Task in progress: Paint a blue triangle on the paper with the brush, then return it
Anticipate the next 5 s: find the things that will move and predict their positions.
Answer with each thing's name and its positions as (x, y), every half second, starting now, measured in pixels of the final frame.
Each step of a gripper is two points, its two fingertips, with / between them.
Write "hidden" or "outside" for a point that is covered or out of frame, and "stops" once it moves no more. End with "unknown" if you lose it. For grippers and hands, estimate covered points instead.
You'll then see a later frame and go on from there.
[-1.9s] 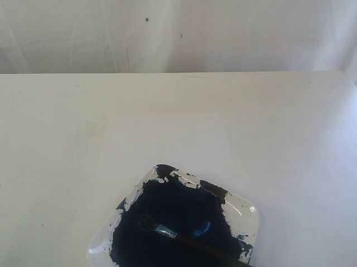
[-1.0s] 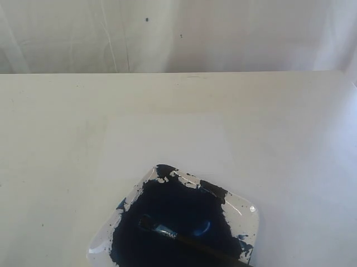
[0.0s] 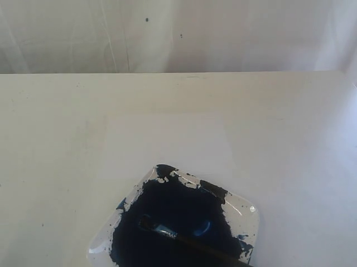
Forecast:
black paintbrush: (226, 256) (226, 256) (226, 256) (226, 256) (226, 256) (228, 254) (233, 245) (236, 234) (235, 229) stops
robot's right gripper: outside (326, 188)/(326, 188) (330, 209)/(330, 209) outside outside outside outside (282, 247)/(282, 247) (282, 231)/(282, 231) (272, 182)/(272, 182) (275, 219)/(275, 219)

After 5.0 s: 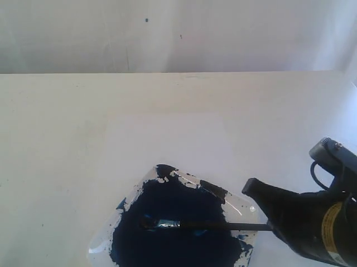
black paintbrush: (235, 226) (235, 226) (235, 226) (235, 226) (235, 226) (235, 226) (234, 224) (233, 219) stops
robot's right gripper: (275, 219)/(275, 219) (281, 224)/(288, 231) (258, 193)/(274, 221) (255, 208)/(270, 236) (259, 211)/(274, 238) (263, 207)/(279, 235) (266, 201)/(281, 228) (274, 195)/(288, 222) (263, 186)/(275, 212) (253, 184)/(263, 207) (263, 202)/(272, 224)

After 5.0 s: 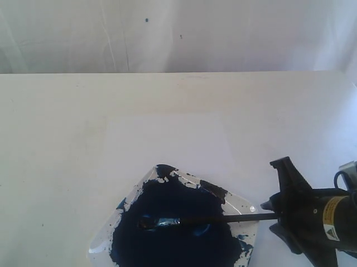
black paintbrush: (233, 219) (232, 217) (232, 221) (233, 225) (233, 224) (233, 224) (233, 216) (233, 206) (233, 196) (223, 159) (210, 116)
robot's right gripper: (263, 202)/(272, 224) (261, 214)/(270, 236) (263, 209)/(272, 230) (263, 209)/(272, 231) (268, 212)/(274, 228) (269, 214)/(274, 229) (270, 216)/(274, 227) (269, 216)/(271, 223) (269, 188)/(270, 196) (256, 103)/(259, 108) (216, 88)/(222, 87)

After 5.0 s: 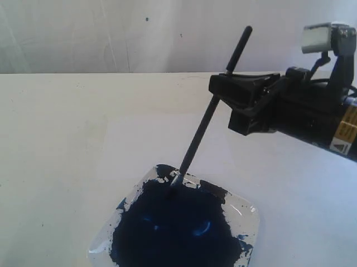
black paintbrush: (209, 113) (189, 121) (175, 123) (173, 122) (175, 120) (183, 121) (187, 120) (189, 102) (208, 91) (223, 103) (225, 107)
robot's right gripper: (212, 85)/(218, 84) (171, 88)/(177, 84) (164, 102)/(170, 98) (158, 90)/(165, 86) (158, 90)/(164, 86) (177, 93)/(183, 89) (176, 92)/(182, 89) (173, 65)/(180, 62) (207, 40)/(215, 38) (220, 73)/(227, 71) (222, 73)/(229, 71)

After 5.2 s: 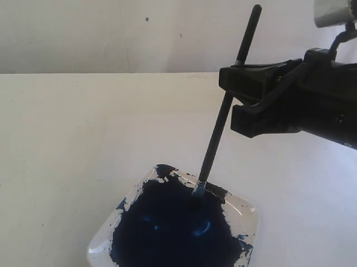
black paintbrush: (225, 107) (220, 113) (209, 124) (198, 131) (195, 129) (192, 123) (187, 120) (183, 121) (180, 122) (176, 123) (158, 55)
robot's left gripper: outside (99, 152)/(100, 152) (117, 159)/(117, 160) (110, 169)/(111, 169) stops
robot's right gripper: (221, 73)/(229, 71) (218, 73)/(226, 71) (200, 93)/(207, 91) (192, 95)/(199, 92) (192, 94)/(199, 91) (188, 85)/(194, 83) (181, 89)/(188, 87) (178, 81)/(184, 79) (183, 68)/(190, 67) (171, 88)/(177, 87) (154, 14)/(160, 13)

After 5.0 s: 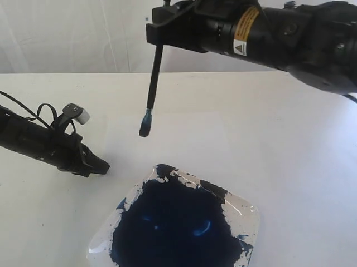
black paintbrush: (158, 55) (147, 59) (148, 64) (156, 65) (164, 67) (182, 63) (187, 54) (156, 48) (150, 54) (151, 61) (150, 64)
robot's right gripper: (154, 14)/(160, 13) (147, 29)/(152, 28) (147, 39)/(152, 38) (148, 44)/(153, 43) (158, 45)/(163, 44) (179, 40)/(184, 38) (186, 33)/(191, 31) (159, 12)/(165, 11) (150, 18)/(157, 18) (150, 33)/(157, 33) (150, 40)/(156, 40)

